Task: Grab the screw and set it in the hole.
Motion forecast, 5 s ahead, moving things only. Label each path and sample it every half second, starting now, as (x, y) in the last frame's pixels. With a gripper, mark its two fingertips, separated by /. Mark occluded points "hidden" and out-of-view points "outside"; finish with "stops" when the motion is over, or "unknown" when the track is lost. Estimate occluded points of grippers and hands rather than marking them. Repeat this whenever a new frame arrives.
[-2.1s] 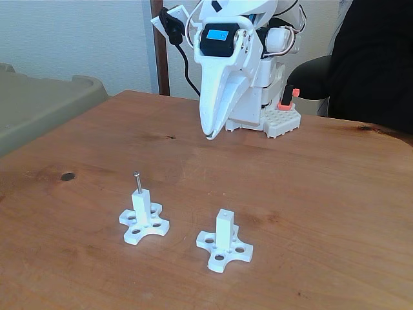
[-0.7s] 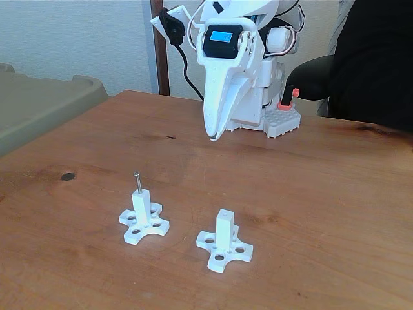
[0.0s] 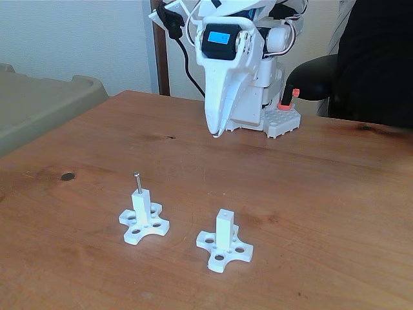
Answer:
gripper: (215, 134)/(215, 134) (206, 109)/(206, 109) (197, 88)/(197, 88) (182, 92)/(182, 92) (155, 116)/(148, 117) (147, 134)/(136, 137) (140, 148)/(126, 153) (144, 154)/(129, 160) (147, 163)/(133, 169) (146, 167)/(132, 174) (144, 170)/(129, 177)

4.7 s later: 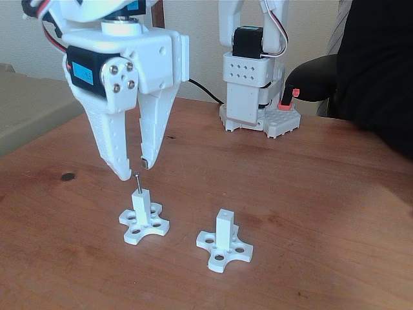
gripper: (146, 169)/(132, 176) (144, 172)/(130, 179) (143, 177)/(128, 184) (146, 179)/(131, 187) (146, 182)/(132, 189) (145, 181)/(131, 189) (143, 180)/(129, 187) (145, 181)/(133, 188) (145, 181)/(134, 187) (145, 181)/(136, 186) (140, 184)/(137, 185)

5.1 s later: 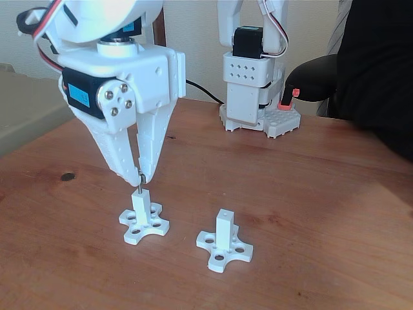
silver screw: (140, 183) (129, 178) (133, 175) (201, 178) (227, 182) (228, 188) (227, 193) (225, 197) (224, 199) (228, 200) (228, 203)
gripper: (141, 184)/(138, 185) (134, 184)/(132, 185) (125, 175)/(123, 175) (215, 164)/(214, 164) (230, 183)/(229, 184) (230, 183)/(229, 184) (230, 192)/(229, 193) (228, 196)/(227, 198) (227, 199)/(226, 200) (229, 199)/(228, 201) (231, 203)/(230, 204)

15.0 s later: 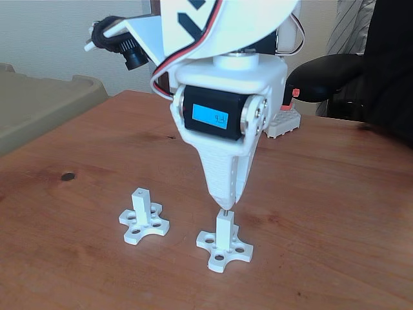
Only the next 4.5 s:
gripper: (233, 205)/(232, 208) (229, 209)/(227, 211) (230, 208)/(215, 229) (204, 194)/(180, 219) (205, 159)/(201, 162) (220, 138)/(220, 138) (224, 154)/(224, 154) (219, 144)/(219, 144) (213, 137)/(213, 137) (212, 136)/(212, 136)

